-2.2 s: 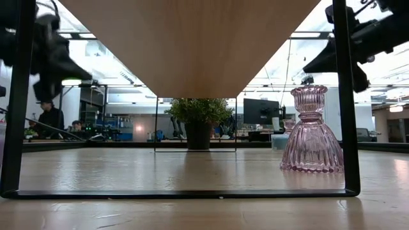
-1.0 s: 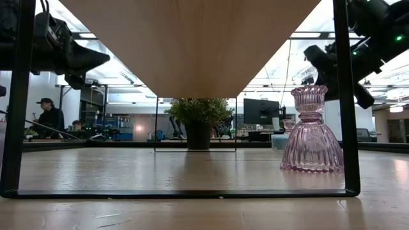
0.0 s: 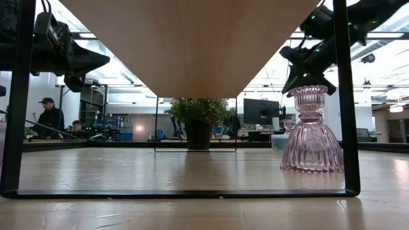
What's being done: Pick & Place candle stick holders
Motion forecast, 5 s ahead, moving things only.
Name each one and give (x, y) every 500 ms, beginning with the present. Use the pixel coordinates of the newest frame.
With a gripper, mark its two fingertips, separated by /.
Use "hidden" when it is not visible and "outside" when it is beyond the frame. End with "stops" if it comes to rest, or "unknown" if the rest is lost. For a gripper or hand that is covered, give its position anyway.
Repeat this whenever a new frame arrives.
pink glass candlestick holder: (289, 136) (289, 136) (289, 136) (289, 136) (289, 136) (289, 136) (292, 136) (298, 132) (303, 115) (302, 96) (290, 69)
robot's right gripper: (282, 93)/(285, 96) (282, 100)/(283, 100) (290, 116)/(290, 116) (291, 120)/(290, 120) (287, 114)/(287, 114) (289, 120)/(286, 118) (293, 128)/(291, 126) (295, 124)/(295, 124) (303, 107)/(303, 107) (302, 79)/(302, 79) (294, 50)/(294, 51)

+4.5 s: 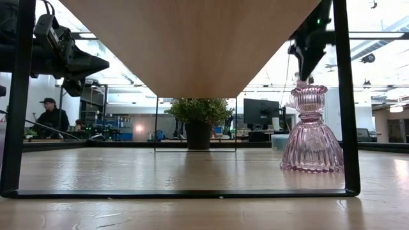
pink glass candlestick holder: (302, 96) (290, 69) hidden hidden hidden hidden hidden hidden hidden hidden hidden
robot's right gripper: (302, 79)/(302, 79) (294, 50)/(294, 51) (284, 24)/(283, 25) outside outside outside (215, 20)/(215, 20) (211, 28)/(210, 28) (206, 30)/(206, 30) (198, 12)/(200, 13) (212, 4)/(212, 5)

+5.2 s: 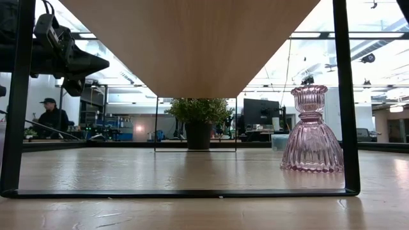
pink glass candlestick holder: (312, 130) (312, 130) (312, 130) (312, 130) (312, 130) (312, 130) (311, 130) (308, 130) (308, 130) (325, 124) (339, 92)
robot's right gripper: (215, 24)/(215, 24) (208, 39)/(208, 39) (199, 41)/(199, 41) (221, 6)/(221, 6) outside (329, 29)/(316, 37) (343, 82)/(326, 86) (319, 74)/(308, 77) (314, 97)/(303, 96) (324, 103)/(321, 103) (343, 65)/(341, 65)

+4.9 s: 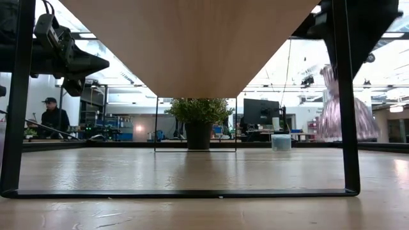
pink glass candlestick holder: (344, 103) (315, 47) (268, 32) hidden hidden hidden hidden hidden hidden hidden hidden
robot's right gripper: (343, 78)/(341, 78) (316, 23)/(315, 23) (253, 13)/(252, 13) (237, 32)/(237, 32) (239, 37)/(238, 37) (231, 35)/(229, 36) (229, 32)/(228, 33) (233, 11)/(231, 14) (266, 17)/(272, 21) (290, 79)/(295, 80) (289, 117)/(296, 119)

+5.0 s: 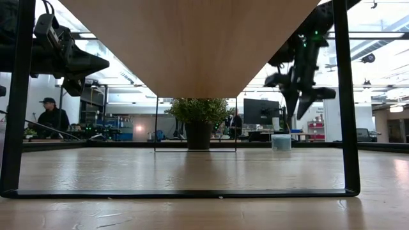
small pale blue candle holder: (281, 142) (281, 142) (281, 142) (281, 142) (281, 142) (282, 142) (282, 142) (282, 142) (282, 142) (283, 141) (289, 129)
robot's right gripper: (289, 117)/(296, 119) (284, 130)/(291, 132) (284, 133)/(289, 134) (285, 134)/(287, 134) (286, 134)/(286, 134) (290, 124)/(290, 124) (279, 126)/(283, 127) (278, 131)/(284, 133) (282, 134)/(285, 135) (286, 137)/(286, 137) (291, 126)/(291, 126)

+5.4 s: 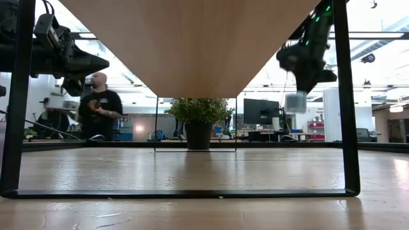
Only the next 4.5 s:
small pale blue candle holder: (296, 103) (294, 63) (278, 38) hidden hidden hidden hidden hidden hidden hidden
robot's left gripper: (112, 78)/(112, 78) (112, 78)/(112, 78) (112, 78)/(112, 78) (112, 78)/(112, 78) (112, 78)/(112, 78) (112, 78)/(112, 78) (112, 78)/(112, 78) (112, 73)/(112, 73) (113, 68)/(113, 67) (112, 54)/(112, 53)
robot's right gripper: (299, 99)/(299, 99) (302, 61)/(302, 61) (278, 31)/(278, 31) (249, 23)/(249, 23) (243, 34)/(243, 34) (244, 32)/(246, 33) (228, 1)/(237, 10) outside outside outside

